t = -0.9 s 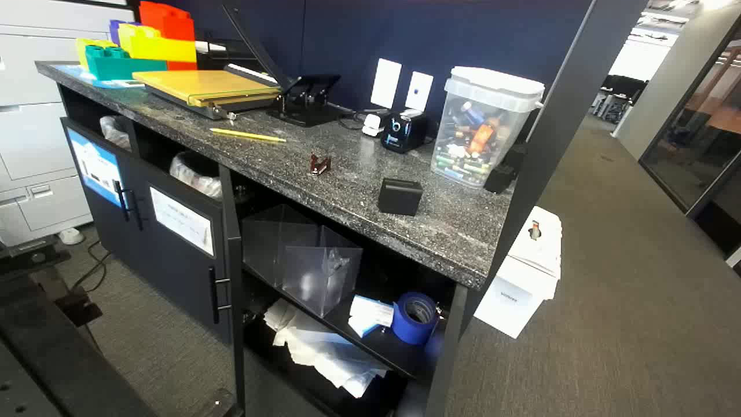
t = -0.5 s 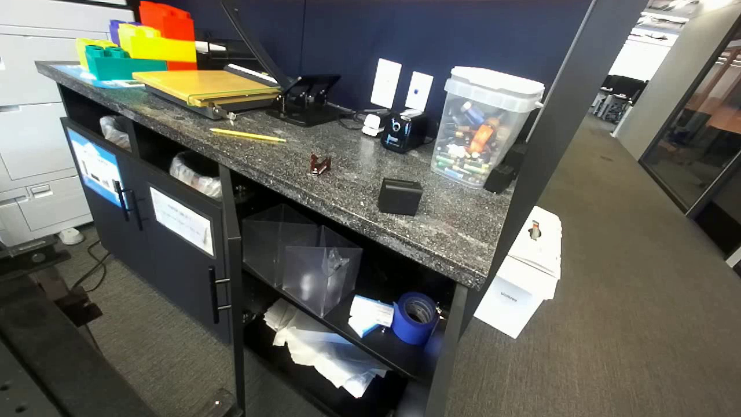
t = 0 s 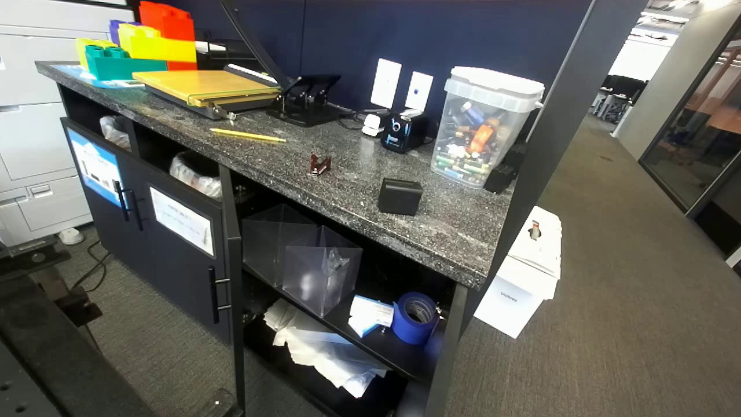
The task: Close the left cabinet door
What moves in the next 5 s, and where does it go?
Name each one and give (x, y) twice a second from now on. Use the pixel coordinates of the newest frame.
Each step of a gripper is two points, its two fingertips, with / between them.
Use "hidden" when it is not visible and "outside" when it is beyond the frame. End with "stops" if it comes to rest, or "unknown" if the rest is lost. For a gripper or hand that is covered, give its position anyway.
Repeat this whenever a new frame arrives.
black cabinet door with handle: (235, 297) (235, 297) (235, 297) (235, 297) (235, 297) (235, 297) (235, 297) (236, 297) (245, 299) (258, 290) (270, 281)
gripper: outside outside outside outside outside (143, 144)/(102, 129) (184, 211)/(156, 190) (205, 242)/(184, 222) (226, 254)/(208, 235) (256, 249)/(235, 234) (287, 244)/(264, 234)

